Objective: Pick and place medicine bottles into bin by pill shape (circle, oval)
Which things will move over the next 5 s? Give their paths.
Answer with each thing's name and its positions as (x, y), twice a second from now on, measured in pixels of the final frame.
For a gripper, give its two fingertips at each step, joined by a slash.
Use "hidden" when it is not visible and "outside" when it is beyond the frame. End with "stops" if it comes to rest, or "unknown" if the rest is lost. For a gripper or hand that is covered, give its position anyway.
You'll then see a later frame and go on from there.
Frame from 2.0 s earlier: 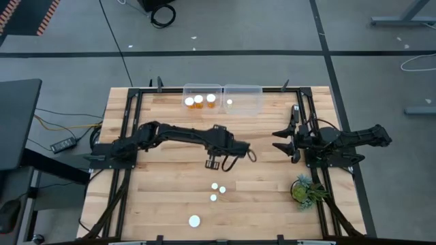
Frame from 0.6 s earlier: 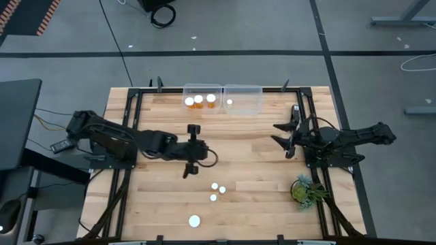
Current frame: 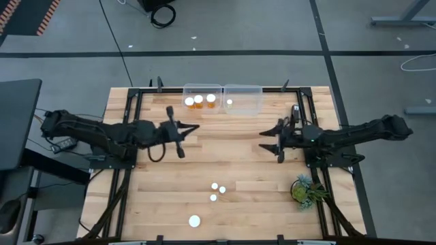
robot's left gripper: (200, 126)/(200, 126) (193, 125)/(193, 126) (182, 123)/(183, 124) (174, 128)/(175, 130) (168, 132)/(169, 136) (164, 132)/(165, 137) (167, 138)/(168, 142) (169, 151)/(168, 155) (169, 135)/(169, 137) (171, 137)/(171, 138) (171, 137)/(171, 138)
robot's right gripper: (258, 145)/(259, 134) (239, 153)/(238, 141) (231, 163)/(229, 151) (224, 180)/(220, 168) (221, 186)/(216, 174) (219, 194)/(214, 183) (220, 196)/(215, 184) (224, 196)/(219, 184) stops

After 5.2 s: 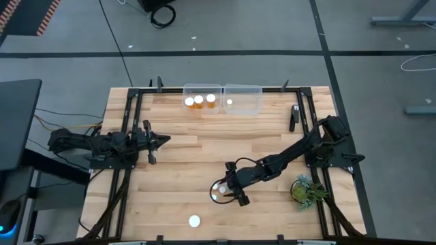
small amber medicine bottle with white cap: (222, 190) (222, 190) (222, 190) (222, 190) (222, 189) (222, 188) (225, 174) (230, 150) (236, 125) (239, 109) (240, 101)
robot's right gripper: (224, 196)/(220, 184) (223, 198)/(219, 187) (223, 196)/(219, 185) (223, 196)/(219, 185) (222, 194)/(220, 187) (223, 192)/(221, 186) (225, 178)/(223, 172) (227, 160)/(225, 153) (233, 129)/(233, 123) (236, 103)/(237, 97) (240, 92)/(242, 87)

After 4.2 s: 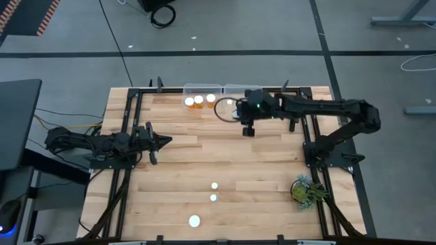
small amber medicine bottle with white cap: (238, 114) (239, 106) (241, 98) (241, 94) (240, 96) (240, 97) (240, 98) (240, 98) (240, 98) (240, 98) hidden
robot's right gripper: (234, 119)/(234, 113) (238, 98)/(240, 92) (240, 91)/(242, 86) (236, 95)/(237, 90) (237, 98)/(239, 94) (238, 99)/(240, 95) (238, 100)/(240, 95) (237, 100)/(240, 95) (237, 100)/(239, 95) stops

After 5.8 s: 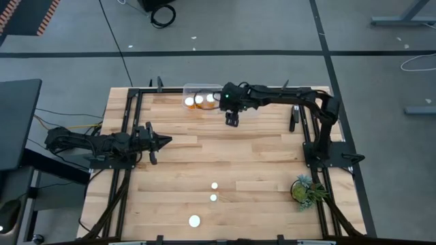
small amber medicine bottle with white cap: (215, 186) (215, 186) (215, 186) (215, 186) hidden (215, 186) (215, 186) (215, 186) (215, 186) (216, 179) (219, 162)
robot's right gripper: (227, 115)/(228, 105) (219, 133)/(219, 121) (214, 167)/(208, 156) (219, 194)/(211, 183) (215, 198)/(207, 188) (215, 192)/(208, 182) (220, 192)/(212, 183) (219, 192)/(211, 183) (217, 191)/(212, 184) (215, 187)/(211, 182) (215, 176)/(212, 170)

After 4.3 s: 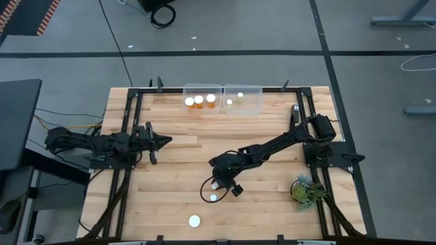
small amber medicine bottle with white cap: (215, 186) (218, 169) (220, 152) (223, 134) (231, 110) (237, 97) (243, 88) (247, 90) (250, 93) (250, 96) (250, 100)
robot's right gripper: (216, 190)/(212, 185) (215, 182)/(211, 176) (216, 165)/(214, 159) (220, 137)/(219, 131) (226, 111)/(227, 104) (233, 96)/(235, 90) (242, 86)/(244, 81) (244, 91)/(247, 87) (248, 93)/(251, 89) (248, 96)/(251, 92) (249, 100)/(252, 96)

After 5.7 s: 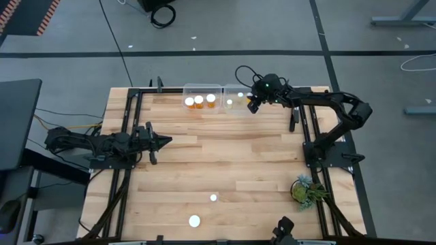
robot's right gripper: (247, 97)/(250, 93) (244, 101)/(247, 97) (245, 100)/(248, 96) (248, 98)/(251, 94) (249, 97)/(253, 92) (248, 98)/(253, 92) (247, 97)/(253, 91) (247, 97)/(253, 91) (247, 98)/(253, 91) (247, 94)/(253, 86) (234, 116)/(237, 106)

